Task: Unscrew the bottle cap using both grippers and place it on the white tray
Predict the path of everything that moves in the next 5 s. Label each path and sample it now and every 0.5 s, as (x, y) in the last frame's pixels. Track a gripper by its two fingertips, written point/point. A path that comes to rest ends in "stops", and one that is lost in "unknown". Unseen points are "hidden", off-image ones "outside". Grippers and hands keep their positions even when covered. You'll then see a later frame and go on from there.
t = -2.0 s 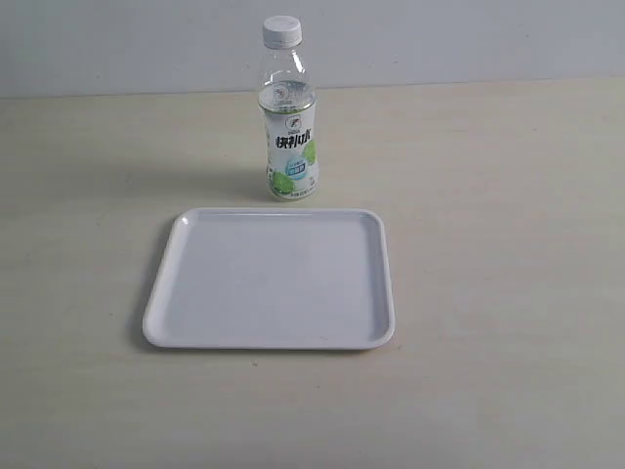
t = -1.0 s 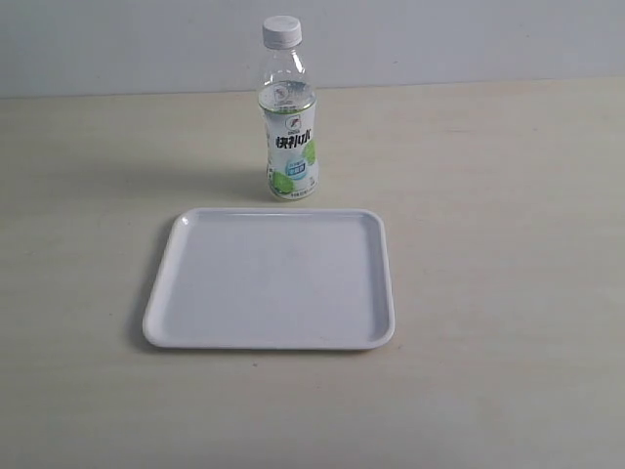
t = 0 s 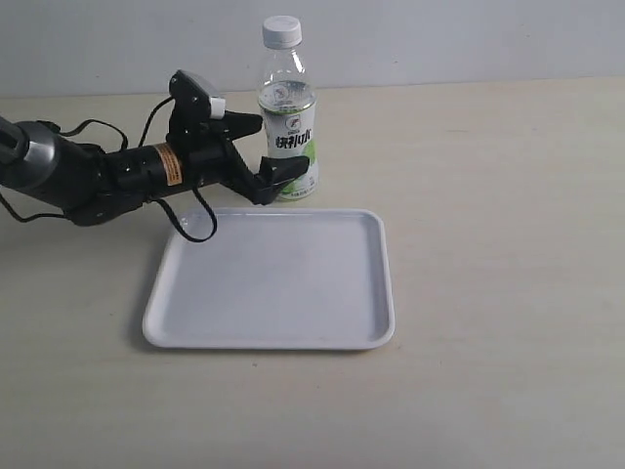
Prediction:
clear plastic bottle with label: (288, 117) (290, 117) (292, 117) (296, 118) (303, 120) (305, 120) stops
white bottle cap: (282, 31) (286, 32) (289, 32) (299, 34) (315, 41) (317, 43) (321, 45) (325, 47) (327, 48) (329, 52) (330, 53)
robot's left gripper: (263, 123)/(308, 162) (281, 130)/(329, 163) (299, 126)/(327, 148) (300, 126)/(328, 149) (307, 128)/(332, 157) stops
robot's right gripper: outside outside outside outside outside outside outside outside (312, 17)/(361, 9) (309, 44)/(352, 31) (309, 48)/(351, 34)

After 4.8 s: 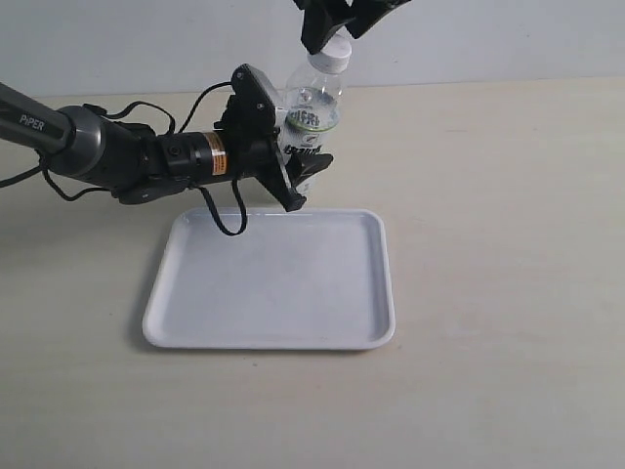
robot's right gripper: (309, 45)/(352, 31) (307, 54)/(350, 41) (307, 45)/(351, 33) (314, 48)/(358, 35) (312, 57)/(355, 45) (314, 56)/(348, 47) (315, 60)/(343, 44) (321, 65)/(335, 38) (330, 69)/(325, 34) (344, 68)/(312, 35) (334, 79)/(289, 20)

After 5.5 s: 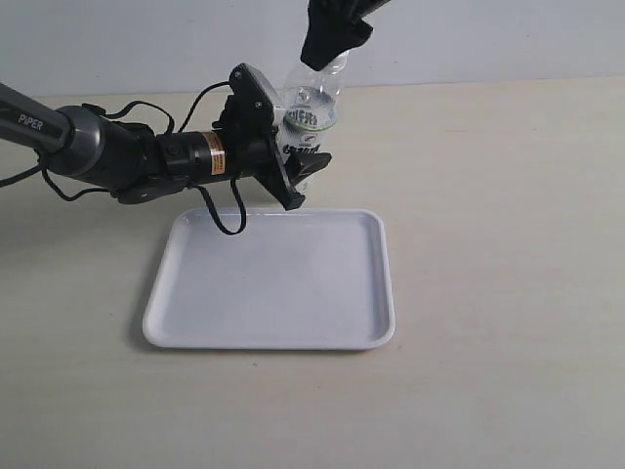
white bottle cap: (328, 51) (328, 50) (327, 50) (327, 50) (327, 50) (327, 50) (326, 49) (324, 48) (325, 46) (323, 43) (325, 30)
robot's right gripper: (311, 61)/(336, 15) (297, 50)/(355, 36) (302, 57)/(354, 44) (302, 58)/(353, 44) (301, 53)/(351, 37) (308, 59)/(344, 47) (312, 64)/(337, 46) (319, 72)/(319, 39) (324, 73)/(305, 35) (326, 70)/(300, 35) (328, 57)/(298, 23)

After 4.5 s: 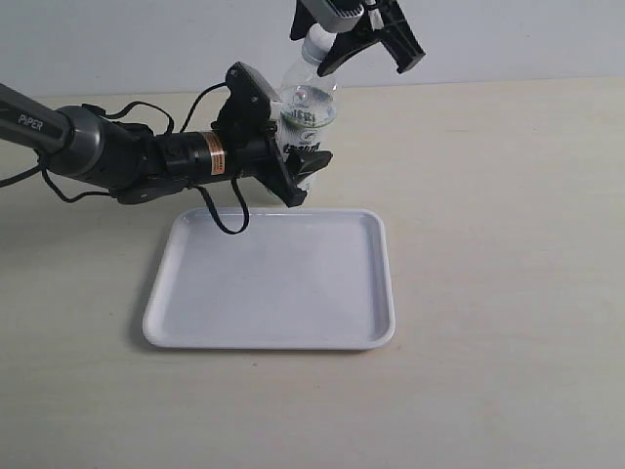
clear plastic bottle with label: (305, 118) (304, 117) (299, 110) (280, 109) (280, 113) stops
white bottle cap: (323, 43) (325, 30) hidden (402, 21) (351, 170) (320, 259) (320, 260) (320, 259) (320, 257) (316, 235) (329, 245)
robot's left gripper: (307, 128)/(331, 158) (307, 128)/(331, 158) (301, 121)/(328, 148) (290, 120)/(317, 140) (291, 123)/(318, 144) (290, 126)/(317, 146) (288, 122)/(321, 145) (276, 112)/(310, 143) (253, 144)/(269, 171) (223, 139)/(223, 139) (226, 132)/(227, 132)
robot's right gripper: (326, 70)/(300, 35) (328, 57)/(298, 23) (313, 1)/outside (367, 35)/(393, 10) (295, 274)/(322, 244) (284, 263)/(311, 235) (284, 263)/(312, 234) (286, 263)/(313, 234) (286, 259)/(313, 231) (283, 236)/(311, 208) (306, 249)/(334, 226)

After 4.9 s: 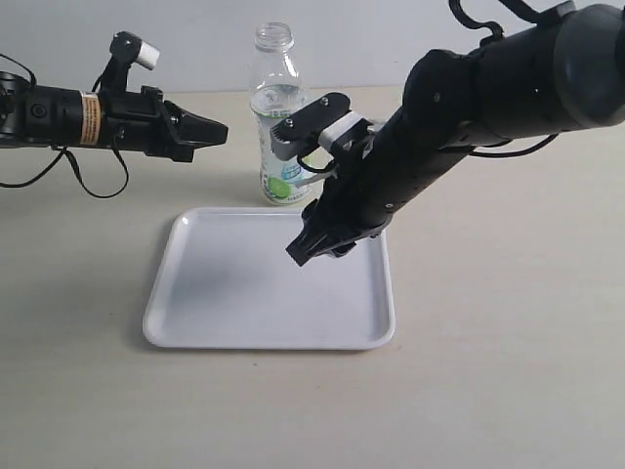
white bottle cap: (329, 244) (327, 251) (325, 258) (325, 259) (329, 258) stops
robot's left gripper: (226, 132)/(226, 133) (227, 132)/(227, 133) (229, 132)/(229, 132) (230, 131)/(230, 131) (230, 131)/(230, 131) (230, 128)/(231, 128) (209, 117)/(210, 117) (183, 127)/(184, 127) (101, 117)/(102, 117) stops
robot's right gripper: (304, 248)/(331, 225) (306, 255)/(333, 234) (306, 257)/(333, 237) (306, 257)/(334, 237) (306, 257)/(333, 237) (299, 256)/(340, 226) (343, 188)/(344, 188) (371, 179)/(371, 178) (364, 165)/(364, 165) stops

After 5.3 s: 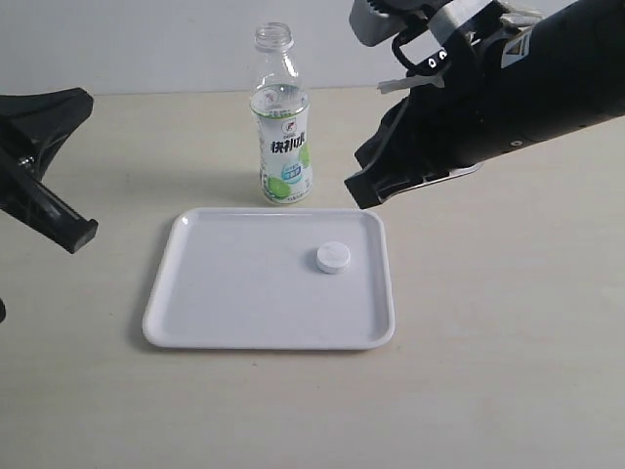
robot's left gripper: (85, 99)/(86, 99) (17, 168)/(18, 168) outside outside outside outside outside outside stops
robot's right gripper: (361, 164)/(361, 163) (361, 164)/(361, 163) (361, 164)/(361, 163) (361, 164)/(361, 163) (361, 163)/(361, 163) (361, 163)/(361, 163) (360, 161)/(361, 160) (360, 160)/(360, 160) (359, 160)/(360, 160) (357, 151)/(358, 151) (366, 32)/(367, 31)

